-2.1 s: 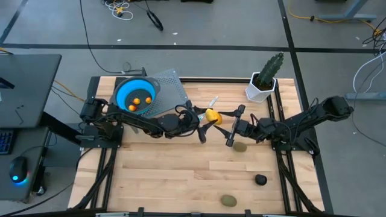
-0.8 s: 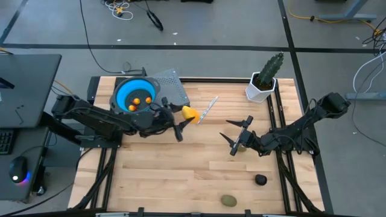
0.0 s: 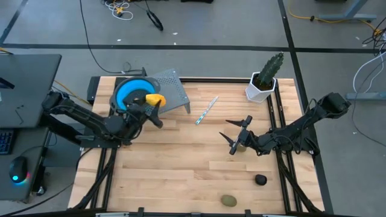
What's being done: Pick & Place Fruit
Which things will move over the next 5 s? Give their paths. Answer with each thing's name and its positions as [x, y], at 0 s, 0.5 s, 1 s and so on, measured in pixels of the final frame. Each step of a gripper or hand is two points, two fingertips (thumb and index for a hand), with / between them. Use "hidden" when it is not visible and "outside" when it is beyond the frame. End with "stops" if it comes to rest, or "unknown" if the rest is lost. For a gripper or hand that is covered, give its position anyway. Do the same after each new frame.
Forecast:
yellow mango: [156, 100] [150, 96] [144, 90] [143, 88] [141, 86] [140, 89] [140, 95] stops
robot's left gripper: [151, 93]/[161, 100] [145, 88]/[156, 94] [140, 84]/[151, 88] [138, 80]/[149, 84] [137, 80]/[147, 83] [136, 82]/[151, 85] [155, 83]/[168, 92] [173, 93]/[180, 109] [179, 99]/[183, 117] stops
robot's right gripper: [219, 132]/[225, 120] [219, 132]/[225, 121] [219, 132]/[225, 121] [219, 134]/[225, 122] [219, 132]/[225, 120] [218, 133]/[224, 121] [218, 132]/[224, 120] [218, 131]/[224, 119] [216, 139]/[219, 127] [230, 153]/[230, 142] [238, 152]/[239, 141]

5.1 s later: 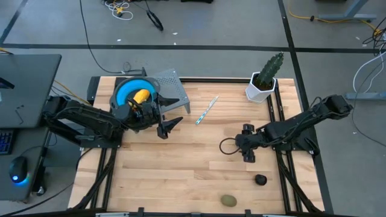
brown kiwi: hidden hidden hidden hidden [233, 142] [231, 131] [229, 127] [227, 128] [224, 129] [223, 132] [223, 132]
robot's left gripper: [180, 100]/[183, 118] [180, 100]/[183, 118] [179, 99]/[183, 116] [179, 99]/[184, 116] [181, 105]/[186, 124] [212, 130]/[214, 144] [227, 131]/[227, 143] stops
robot's right gripper: [239, 152]/[240, 140] [241, 145]/[243, 133] [240, 143]/[243, 131] [240, 141]/[241, 133] [231, 147]/[231, 138] [226, 138]/[227, 127] [228, 134]/[228, 123] [225, 134]/[225, 123] [223, 136]/[223, 125] stops

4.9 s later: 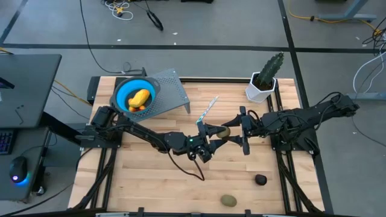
brown kiwi: [223, 132] [223, 132] [223, 132] [223, 132] [223, 132] [222, 133] [221, 134] [221, 134] [219, 129] [218, 122] [207, 113]
robot's left gripper: [225, 129]/[227, 140] [225, 129]/[227, 140] [225, 129]/[227, 139] [225, 130]/[227, 139] [225, 130]/[227, 140] [225, 129]/[227, 140] [225, 130]/[226, 140] [225, 131]/[226, 140] [225, 131]/[226, 140] [221, 116]/[226, 129] [213, 108]/[217, 122]
robot's right gripper: [222, 137]/[222, 126] [222, 137]/[221, 126] [222, 137]/[221, 126] [222, 138]/[221, 127] [221, 137]/[221, 126] [221, 137]/[221, 126] [219, 138]/[219, 128] [219, 139]/[219, 128] [220, 139]/[220, 126] [231, 134]/[231, 121] [236, 136]/[236, 124]

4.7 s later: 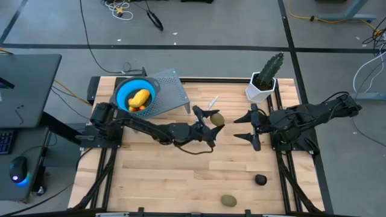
brown kiwi: [217, 119] [200, 109] [179, 98] [151, 89] [142, 87] [139, 86] [141, 92] [145, 102] hidden hidden hidden
robot's left gripper: [219, 111]/[224, 124] [208, 105]/[212, 119] [180, 90]/[189, 103] [151, 83]/[163, 91] [137, 81]/[151, 86] [132, 81]/[147, 84] [132, 81]/[147, 84] [131, 81]/[149, 84] [137, 81]/[153, 85] [170, 98]/[173, 116] [178, 98]/[183, 115]
robot's right gripper: [234, 135]/[234, 122] [235, 139]/[235, 127] [231, 141]/[232, 129] [229, 140]/[230, 128] [229, 140]/[230, 128] [229, 140]/[230, 128] [229, 140]/[230, 128] [229, 140]/[230, 128] [229, 140]/[230, 128] [235, 156]/[232, 144] [248, 176]/[244, 164]

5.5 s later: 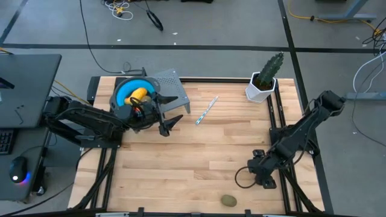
black round fruit: [261, 180] hidden hidden hidden hidden hidden hidden hidden [232, 131] [230, 134] [226, 139]
robot's left gripper: [178, 97]/[183, 115] [177, 95]/[182, 113] [177, 95]/[183, 113] [177, 95]/[183, 113] [177, 96]/[183, 113] [177, 96]/[183, 113] [180, 105]/[185, 125] [211, 122]/[214, 137] [227, 129]/[228, 141] [226, 129]/[228, 141] [227, 135]/[227, 147]
robot's right gripper: [258, 182]/[255, 170] [261, 186]/[258, 173] [261, 187]/[259, 172] [262, 186]/[259, 173] [260, 189]/[258, 178] [251, 182]/[250, 171] [223, 154]/[225, 143] [224, 136]/[227, 125] [229, 139]/[230, 127] [227, 141]/[228, 129] [225, 147]/[225, 136]

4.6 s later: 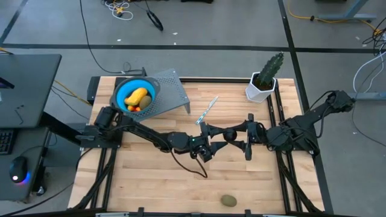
black round fruit: [230, 135] [225, 140] [222, 144] [221, 144] [221, 143] [221, 142] [221, 142] [219, 140] [207, 127] [172, 103] [143, 90]
hand on the left: outside outside outside outside [239, 20]/[235, 24] [288, 48]/[284, 53] [369, 94]/[368, 102] outside outside outside outside
robot's left gripper: [227, 131]/[228, 143] [226, 134]/[227, 147] [226, 133]/[227, 146] [226, 136]/[226, 147] [226, 138]/[227, 147] [226, 137]/[226, 146] [226, 139]/[226, 147] [224, 136]/[226, 146] [212, 120]/[216, 130] [170, 92]/[180, 101] [136, 84]/[148, 88]
robot's right gripper: [227, 141]/[228, 129] [224, 147]/[224, 135] [220, 151]/[219, 139] [218, 148]/[219, 136] [219, 148]/[219, 136] [219, 149]/[219, 137] [219, 149]/[219, 137] [220, 150]/[220, 135] [229, 147]/[229, 132] [226, 149]/[227, 134] [224, 148]/[224, 133]

